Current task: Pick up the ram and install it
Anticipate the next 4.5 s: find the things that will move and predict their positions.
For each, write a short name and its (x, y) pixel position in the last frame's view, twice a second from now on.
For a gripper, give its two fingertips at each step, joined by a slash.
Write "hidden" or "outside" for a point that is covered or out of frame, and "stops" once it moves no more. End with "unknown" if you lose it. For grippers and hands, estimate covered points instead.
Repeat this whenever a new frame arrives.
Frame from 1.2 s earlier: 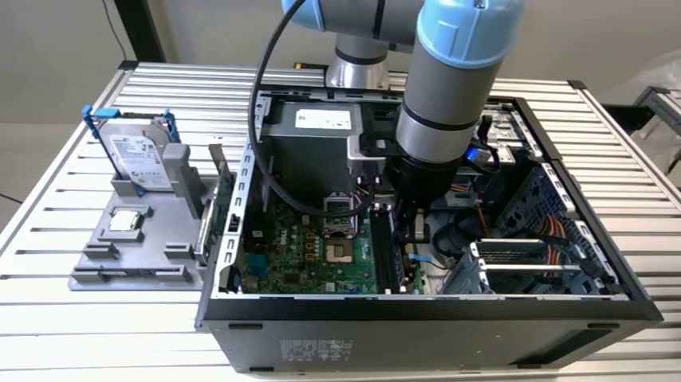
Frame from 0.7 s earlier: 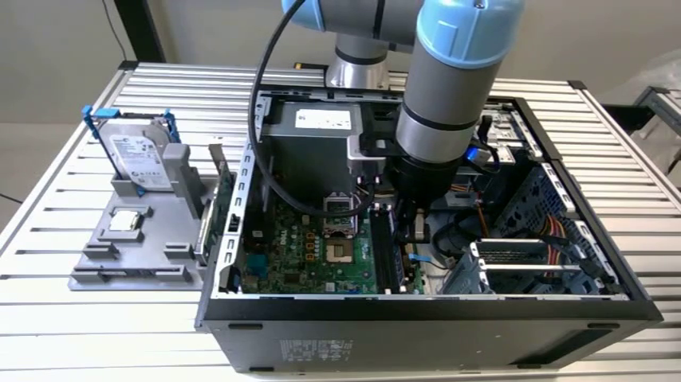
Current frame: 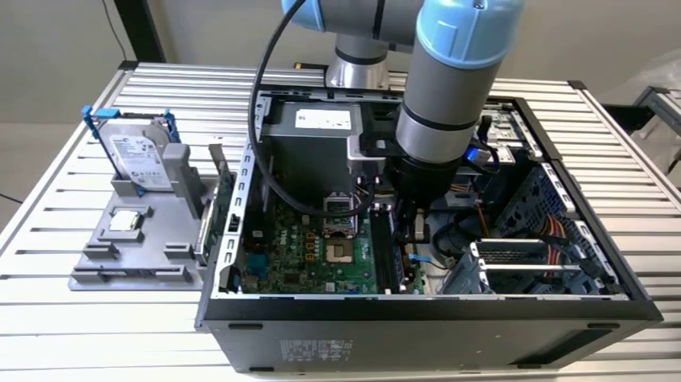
gripper: (399, 243)/(399, 243) (399, 243)/(399, 243) (400, 240)/(400, 240) (402, 235)/(402, 235) (404, 231)/(404, 231) (405, 228)/(405, 228) (405, 225)/(405, 225) (406, 223)/(406, 223) stops

